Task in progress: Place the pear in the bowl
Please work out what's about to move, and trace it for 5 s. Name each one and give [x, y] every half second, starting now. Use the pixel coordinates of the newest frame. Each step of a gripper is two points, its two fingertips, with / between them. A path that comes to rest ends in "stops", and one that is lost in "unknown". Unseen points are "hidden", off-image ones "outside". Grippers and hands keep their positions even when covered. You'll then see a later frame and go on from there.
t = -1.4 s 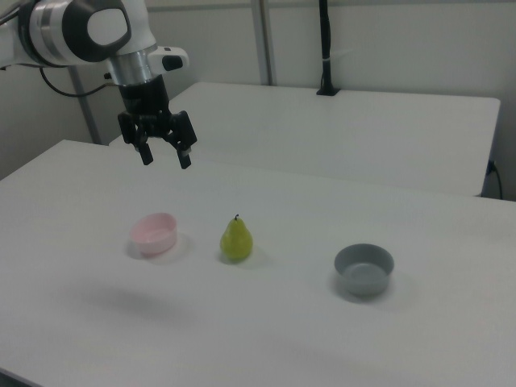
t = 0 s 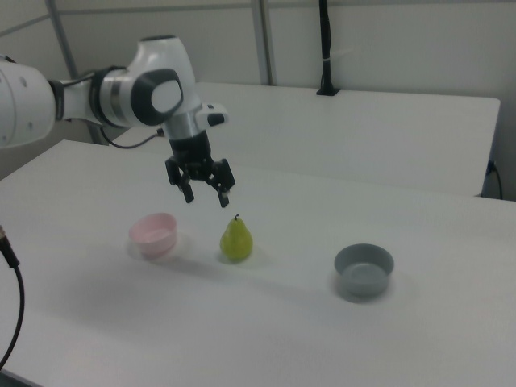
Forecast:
green pear: [236, 240] [234, 240] [232, 239] [226, 233] [212, 220] [199, 206] [173, 202] [146, 199] [147, 207] [149, 217] [151, 227]
gripper: [225, 205]/[192, 201] [240, 228]/[209, 224] [245, 239]/[215, 234] [244, 241]/[220, 238] [239, 231]/[216, 228] [214, 210]/[191, 208] [185, 204]/[163, 202] [158, 202]/[135, 200] [160, 216]/[138, 214] [162, 222]/[140, 221] [165, 219]/[137, 217]

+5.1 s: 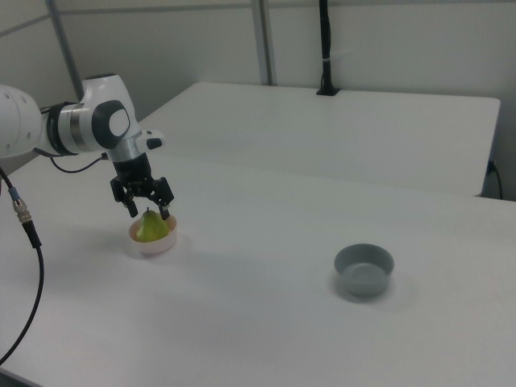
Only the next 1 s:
gripper: [166, 218]/[137, 216] [177, 198]/[148, 195] [189, 171]/[157, 168]

